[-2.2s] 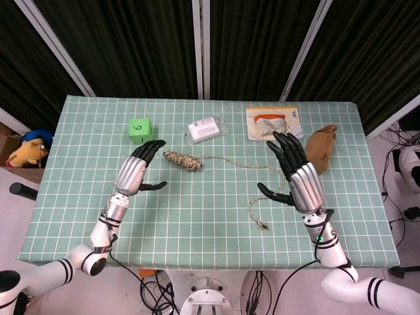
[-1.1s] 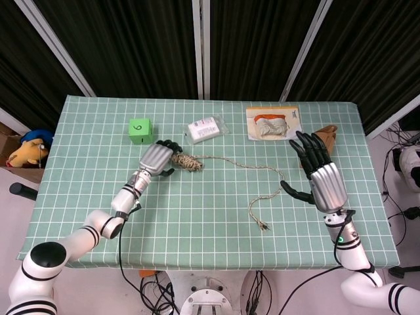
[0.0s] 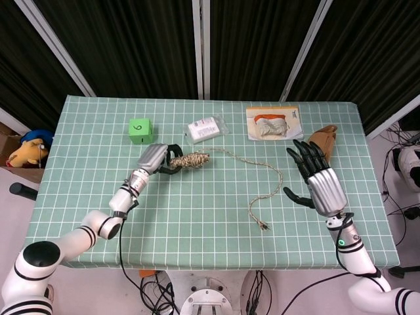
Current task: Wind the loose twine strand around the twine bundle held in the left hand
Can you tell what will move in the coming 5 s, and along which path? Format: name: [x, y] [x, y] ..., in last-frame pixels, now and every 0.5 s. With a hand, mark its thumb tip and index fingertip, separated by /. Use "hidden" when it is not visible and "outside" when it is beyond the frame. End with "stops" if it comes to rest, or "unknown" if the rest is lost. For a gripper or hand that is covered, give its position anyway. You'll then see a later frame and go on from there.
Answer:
twine bundle with loose strand: [190, 160] [192, 165] [194, 169] [193, 169] [193, 170] [193, 171] [192, 171] [190, 171] [190, 170] [189, 169] [193, 160]
left robot hand: [180, 167]/[180, 156] [181, 172]/[182, 161] [182, 175]/[183, 164] [182, 175]/[183, 164] [182, 176]/[183, 165] [182, 177]/[183, 165] [181, 177]/[182, 165] [180, 177]/[181, 165] [180, 177]/[181, 165] [179, 176]/[180, 164] [183, 168]/[183, 156]
right robot hand: [284, 188]/[287, 149] [272, 215]/[262, 197] [257, 219]/[246, 211] [254, 220]/[244, 214] [255, 221]/[247, 216] [254, 222]/[248, 217] [252, 222]/[246, 218] [251, 223]/[246, 219] [251, 223]/[246, 219] [252, 222]/[246, 217] [241, 215]/[238, 210]

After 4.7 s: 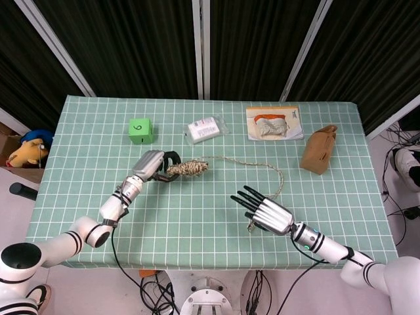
twine bundle with loose strand: [188, 169] [196, 154] [220, 167] [227, 190] [224, 188] [213, 170] [199, 151] [187, 134] [178, 131] [189, 148] [204, 174]
left robot hand: [178, 175]/[179, 163] [186, 163]/[185, 152] [207, 180]/[203, 166] [222, 198]/[219, 185] [211, 198]/[213, 183] [199, 184]/[202, 169] [191, 168]/[190, 152] [178, 154]/[178, 136] [171, 146]/[168, 132] [180, 160]/[178, 145] [192, 181]/[193, 166]
right robot hand: [252, 221]/[246, 215] [234, 211]/[233, 207] [198, 199]/[197, 194] [174, 160]/[176, 156] [214, 128]/[216, 123] [237, 131]/[240, 127] [253, 150]/[255, 146] [266, 176]/[268, 171] [250, 203]/[251, 198] [213, 207]/[214, 201] [189, 182]/[189, 177]

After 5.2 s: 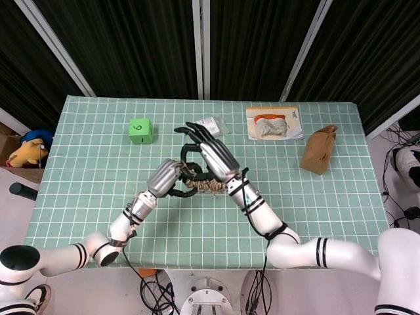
twine bundle with loose strand: [209, 185] [205, 180] [193, 159] [182, 140] [181, 138] [184, 143] [196, 162] [205, 184] [206, 193] [205, 193] [202, 186]
left robot hand: [196, 190]/[198, 174] [191, 190]/[195, 172] [181, 174]/[183, 155] [174, 156]/[172, 139] [171, 152]/[169, 137] [173, 156]/[171, 142] [183, 174]/[182, 160] [190, 192]/[190, 177] [192, 198]/[194, 181] [189, 199]/[194, 183] [186, 192]/[191, 177]
right robot hand: [182, 169]/[183, 163] [205, 145]/[207, 140] [237, 139]/[240, 135] [259, 145]/[261, 141] [260, 159]/[262, 154] [232, 189]/[233, 184] [196, 201]/[195, 196] [186, 189]/[184, 182] [202, 171]/[203, 165] [212, 170]/[214, 164] [217, 177]/[219, 168]

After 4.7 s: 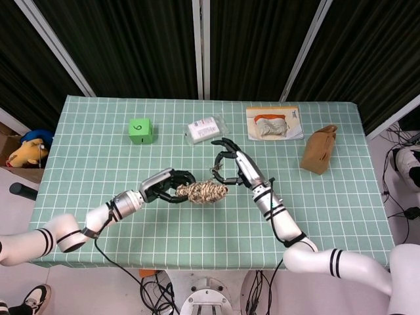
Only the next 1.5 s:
twine bundle with loose strand: [203, 192] [201, 182] [201, 180] [198, 172]
left robot hand: [188, 198]/[194, 182] [185, 188]/[190, 173] [185, 184]/[190, 170] [181, 177]/[186, 162]
right robot hand: [214, 171]/[217, 166] [219, 181]/[220, 170] [224, 187]/[225, 156] [232, 181]/[238, 137]

